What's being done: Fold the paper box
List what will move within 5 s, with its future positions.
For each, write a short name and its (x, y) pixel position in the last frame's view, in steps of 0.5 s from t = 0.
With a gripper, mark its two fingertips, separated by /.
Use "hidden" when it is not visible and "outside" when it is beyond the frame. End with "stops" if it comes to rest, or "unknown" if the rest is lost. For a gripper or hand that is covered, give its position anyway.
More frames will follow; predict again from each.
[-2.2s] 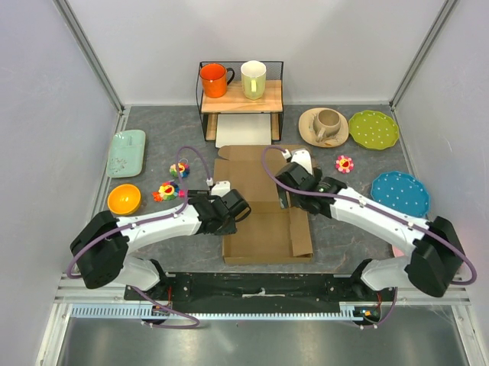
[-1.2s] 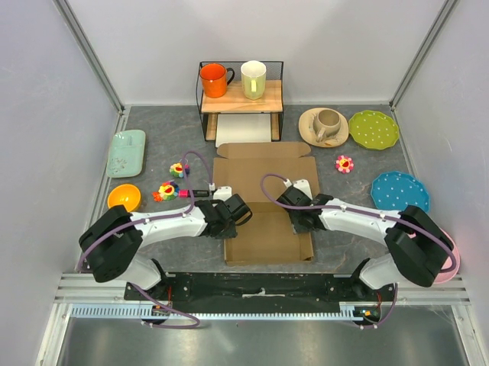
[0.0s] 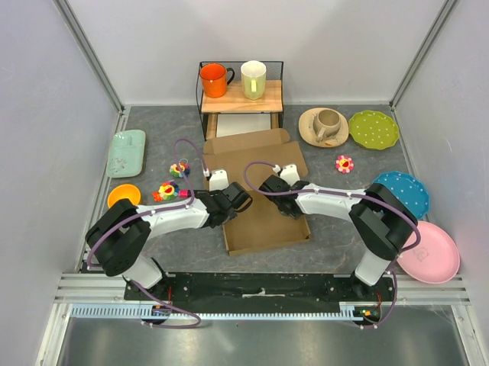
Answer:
brown cardboard box: (259, 191) (259, 191) (263, 192) (264, 191) (263, 186) (263, 183) stops
robot's left gripper: (222, 211)/(227, 210) (222, 211)/(227, 210) (223, 210)/(227, 210) (218, 212)/(237, 208) (227, 224)/(229, 223) (228, 220)/(228, 220) stops
robot's right gripper: (298, 207)/(306, 205) (299, 210)/(309, 208) (307, 222)/(307, 222) (307, 219)/(307, 219) (305, 214)/(305, 214) (297, 206)/(310, 206) (304, 221)/(313, 220) (305, 221)/(310, 220) (301, 191)/(316, 191) (304, 197)/(307, 197) (306, 197)/(306, 197)

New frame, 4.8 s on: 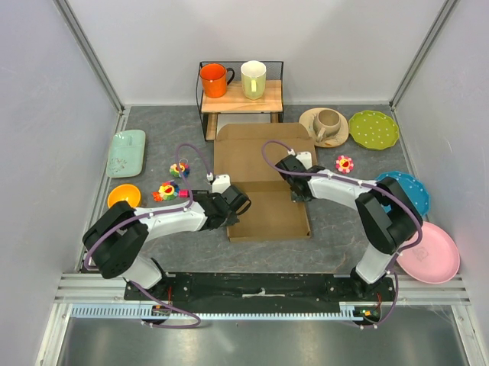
pink and black highlighter: (194, 194) (194, 194) hidden (194, 194) (194, 194) (194, 194) (193, 202) (195, 194) (206, 155) stops
robot's left gripper: (229, 217)/(229, 217) (227, 212)/(228, 212) (214, 195)/(231, 193) (175, 203)/(195, 191) (184, 202)/(197, 180) (186, 210)/(193, 190) (187, 206)/(191, 196) (190, 200)/(190, 200) (208, 187)/(209, 186) (178, 175)/(194, 164) (193, 157)/(208, 151)
robot's right gripper: (306, 197)/(306, 197) (300, 193)/(319, 192) (299, 178)/(324, 179) (295, 180)/(316, 181) (295, 185)/(316, 185) (298, 186)/(319, 185) (301, 187)/(322, 187) (299, 182)/(320, 182) (304, 184)/(324, 184) (306, 187)/(326, 188) (305, 193)/(326, 194)

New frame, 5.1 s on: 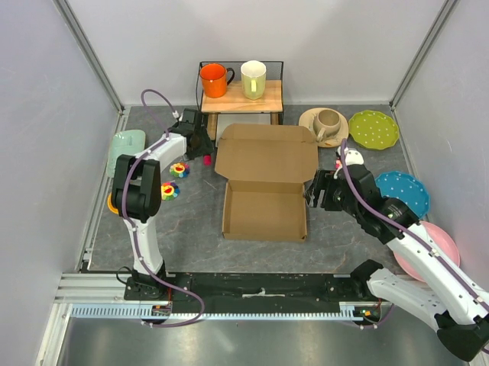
brown cardboard box: (266, 182) (266, 182) (266, 182) (266, 182) (266, 182) (266, 182) (266, 182) (266, 182) (265, 183) (264, 187) (265, 203)
pink and black highlighter: (206, 153) (206, 153) (205, 156) (198, 172) (246, 201) (259, 217) (267, 223) (267, 223) (267, 224) (268, 227) (273, 247)
robot's left gripper: (194, 158)/(209, 152) (201, 158)/(212, 154) (201, 159)/(207, 157) (194, 173)/(199, 170) (245, 195)/(251, 195) (247, 212)/(260, 213) (220, 190)/(240, 187) (192, 198)/(209, 190) (185, 195)/(203, 188) (183, 195)/(201, 188) (182, 189)/(200, 181)
robot's right gripper: (305, 193)/(326, 195) (304, 194)/(326, 195) (304, 194)/(326, 195) (303, 192)/(325, 192) (303, 189)/(324, 188) (305, 191)/(326, 191) (311, 168)/(335, 174) (306, 153)/(326, 160) (301, 150)/(318, 155) (301, 153)/(312, 156) (304, 157)/(304, 157)

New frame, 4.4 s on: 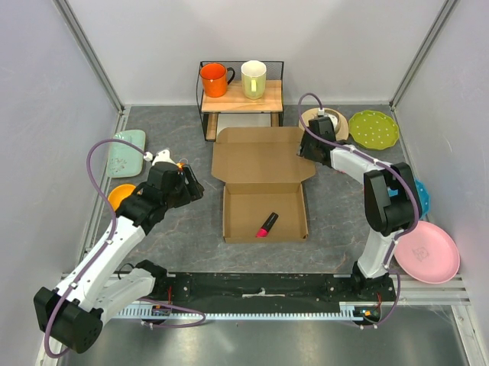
brown cardboard box: (264, 185) (265, 201) (267, 217) (268, 222) (268, 225) (269, 226) (266, 210) (261, 189) (255, 184) stops
pink and black highlighter: (267, 225) (272, 244) (277, 264) (278, 269) (278, 273) (278, 273) (276, 259) (269, 239) (256, 232) stops
robot's left gripper: (183, 195)/(202, 188) (182, 191)/(200, 183) (186, 174)/(206, 165) (207, 190)/(223, 182) (212, 193)/(222, 189) (217, 194)/(220, 193) (219, 186)/(219, 186) (212, 149)/(212, 149) stops
robot's right gripper: (302, 152)/(314, 155) (303, 155)/(303, 155) (307, 175)/(307, 175) (310, 182)/(310, 182) (308, 183)/(308, 183) (308, 184)/(308, 184) (306, 175)/(306, 175) (302, 150)/(302, 150) (296, 159)/(310, 159) (294, 160)/(309, 160) (297, 164)/(297, 164)

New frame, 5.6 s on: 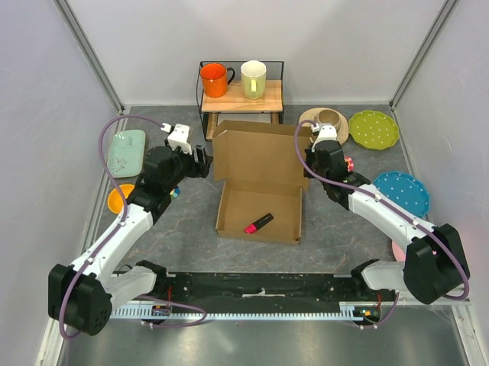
brown cardboard box: (261, 182) (261, 183) (262, 184) (265, 187) (269, 189) (263, 187) (260, 184) (260, 183) (259, 179) (262, 184) (264, 188)
pink and black highlighter: (259, 223) (260, 222) (261, 222) (266, 223) (270, 223) (263, 220) (259, 215) (259, 211) (258, 209) (262, 212) (264, 213)
robot's left gripper: (194, 152)/(212, 156) (203, 160)/(221, 164) (217, 147)/(225, 150) (227, 157)/(227, 157) (227, 159)/(227, 159) (222, 152)/(222, 152) (219, 151)/(219, 151) (215, 155)/(224, 158) (219, 148)/(219, 148) (222, 156)/(222, 156) (222, 160)/(222, 160)

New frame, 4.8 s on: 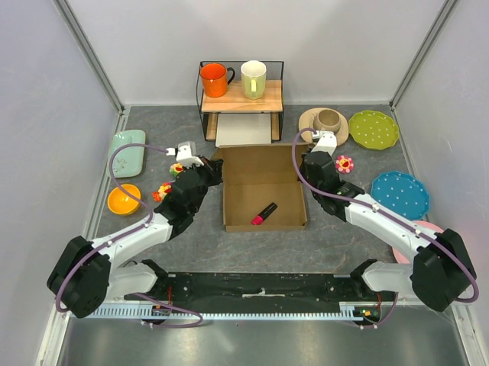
brown cardboard box: (264, 188) (264, 188) (267, 189) (270, 191) (273, 194) (273, 194) (273, 194) (273, 196) (275, 202) stops
robot's left gripper: (222, 160)/(222, 160) (225, 163)/(227, 162) (233, 166)/(236, 166) (233, 177)/(236, 177) (230, 188)/(232, 188) (230, 190)/(232, 190) (218, 195)/(221, 196) (206, 205)/(209, 205) (215, 187)/(226, 186) (237, 206)/(246, 206) (229, 198)/(242, 197)
robot's right gripper: (304, 164)/(304, 164) (305, 165)/(305, 165) (308, 165)/(308, 165) (310, 173)/(310, 173) (312, 195)/(318, 195) (320, 186)/(333, 188) (324, 148)/(339, 152) (286, 171)/(298, 171) (293, 203)/(305, 202) (295, 208)/(306, 207) (306, 189)/(327, 191)

